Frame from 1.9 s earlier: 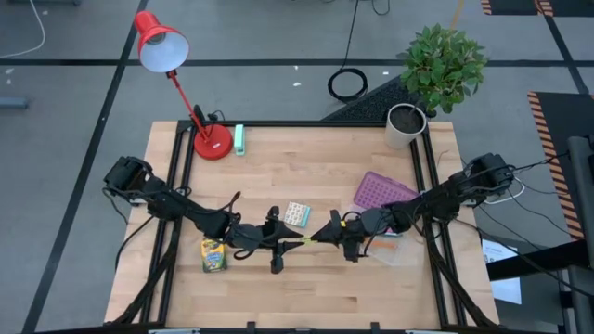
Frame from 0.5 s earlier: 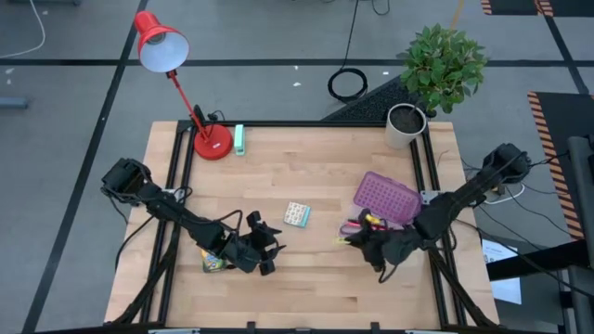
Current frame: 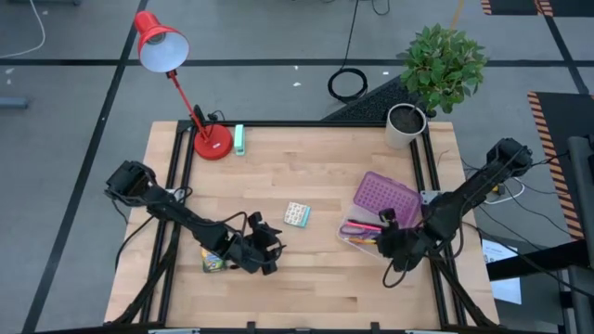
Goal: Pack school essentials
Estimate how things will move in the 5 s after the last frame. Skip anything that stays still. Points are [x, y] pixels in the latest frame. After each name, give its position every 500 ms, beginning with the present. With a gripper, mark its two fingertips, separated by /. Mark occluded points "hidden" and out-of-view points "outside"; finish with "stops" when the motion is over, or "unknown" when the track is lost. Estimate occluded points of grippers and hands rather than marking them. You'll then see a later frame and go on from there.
small yellow-green eraser: [372, 242] hidden hidden hidden hidden hidden hidden hidden [393, 238] stops
robot's left gripper: [282, 232]/[286, 245] [285, 233]/[289, 246] [286, 232]/[290, 245] [286, 232]/[290, 245] [286, 232]/[290, 245] [286, 232]/[290, 246] [287, 233]/[291, 246] [287, 233]/[290, 246] [286, 233]/[290, 246] [277, 224]/[281, 238] [273, 217]/[277, 230]
robot's right gripper: [374, 242]/[373, 240] [390, 243]/[389, 242] [403, 245]/[403, 243] [414, 239]/[414, 239] [404, 238]/[409, 232] [379, 246]/[385, 236] [365, 233]/[366, 227] [355, 231]/[355, 229] [351, 225]/[352, 222] [356, 221]/[356, 219] [346, 216]/[346, 214]

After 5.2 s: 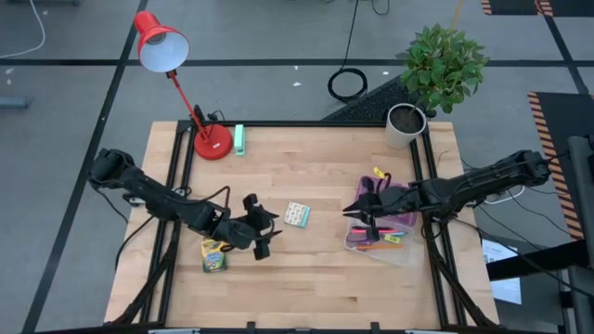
robot's left gripper: [279, 217]/[282, 231] [294, 216]/[299, 235] [299, 221]/[304, 239] [305, 217]/[311, 234] [295, 216]/[302, 234] [297, 216]/[303, 230] [301, 218]/[304, 228] [302, 222]/[303, 226] [305, 226]/[305, 226] [303, 224]/[303, 225] [285, 205]/[287, 215]

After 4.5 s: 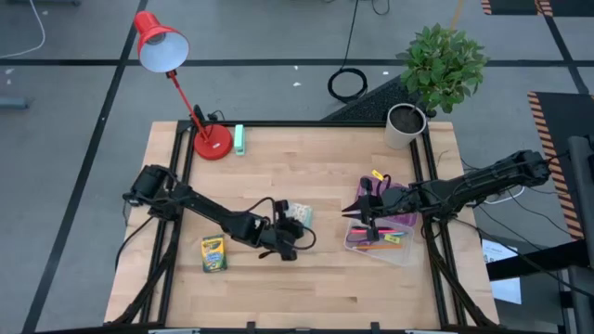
robot's left gripper: [303, 224]/[303, 225] [285, 205]/[287, 215] [294, 203]/[295, 213] [301, 210]/[300, 215] [295, 210]/[295, 211] stops
robot's right gripper: [342, 214]/[342, 211] [340, 209]/[340, 206] [323, 215]/[323, 212] [310, 235]/[309, 229] [313, 233]/[311, 226] [313, 231]/[309, 224] [312, 227]/[308, 221] [311, 224]/[305, 218] [308, 223]/[301, 216] [307, 223]/[302, 218] [305, 224]/[304, 223]

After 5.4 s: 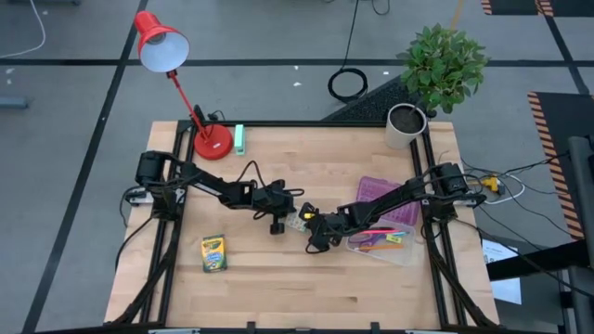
patterned white and teal sticker pad: [298, 220] [300, 218] [301, 215] [303, 212] [303, 212] [302, 215] [304, 215] [307, 220] [314, 220] [310, 214] [308, 213]
robot's left gripper: [294, 211]/[294, 212] [294, 205]/[294, 213] [295, 212]/[295, 228] [298, 215]/[300, 233] [304, 214]/[304, 227] [303, 220]/[303, 221] [303, 218]/[303, 218] [307, 221]/[306, 223] [309, 219]/[309, 221] stops
robot's right gripper: [305, 224]/[305, 224] [306, 224]/[306, 224] [306, 224]/[306, 224] [307, 220]/[307, 220] [307, 221]/[307, 221] [307, 221]/[307, 221] [316, 220]/[312, 205] [309, 229]/[306, 210] stops

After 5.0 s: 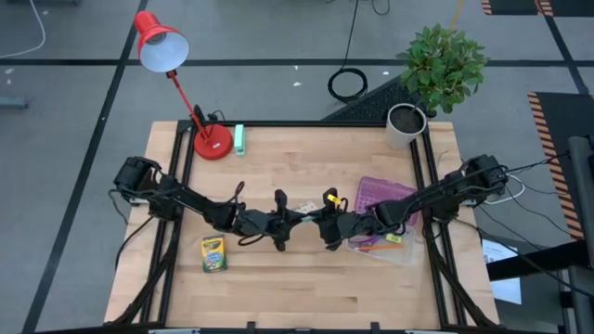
patterned white and teal sticker pad: [308, 213] [307, 217] [309, 226] [343, 236] [377, 237] [390, 233] [397, 230] [401, 229] [400, 230] [400, 238] [400, 243]
robot's left gripper: [307, 216]/[307, 217] [306, 217]/[305, 223] [303, 223]/[303, 228] [301, 227]/[301, 229] stops
robot's right gripper: [308, 216]/[308, 214] [309, 218]/[308, 217] [311, 228]/[311, 227] [343, 240]/[343, 239] [384, 237]/[384, 237] [401, 236]/[401, 235] [405, 226]/[405, 226] [407, 225]/[407, 224] [404, 232]/[405, 228] [404, 242]/[405, 233] [403, 252]/[405, 240]

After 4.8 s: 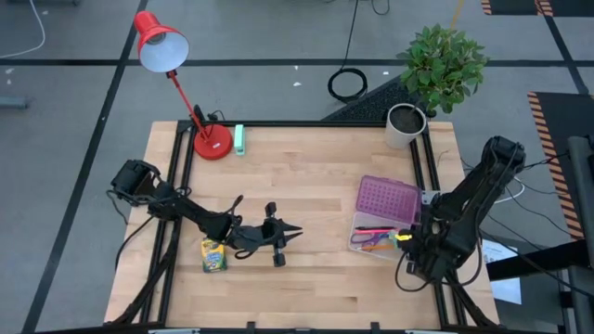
robot's left gripper: [302, 229]/[303, 233] [302, 230]/[302, 234] [302, 230]/[303, 234] [279, 224]/[280, 227] [257, 226]/[263, 235] [232, 230]/[241, 235] [212, 235]/[230, 240] [199, 241]/[223, 245] [199, 250]/[223, 252] [200, 253]/[224, 255] [204, 257]/[228, 258]
robot's right gripper: [404, 248]/[406, 237] [401, 258]/[402, 246] [395, 258]/[395, 248] [370, 242]/[372, 231] [357, 237]/[358, 227] [355, 235]/[355, 225] [355, 240]/[355, 230] stops

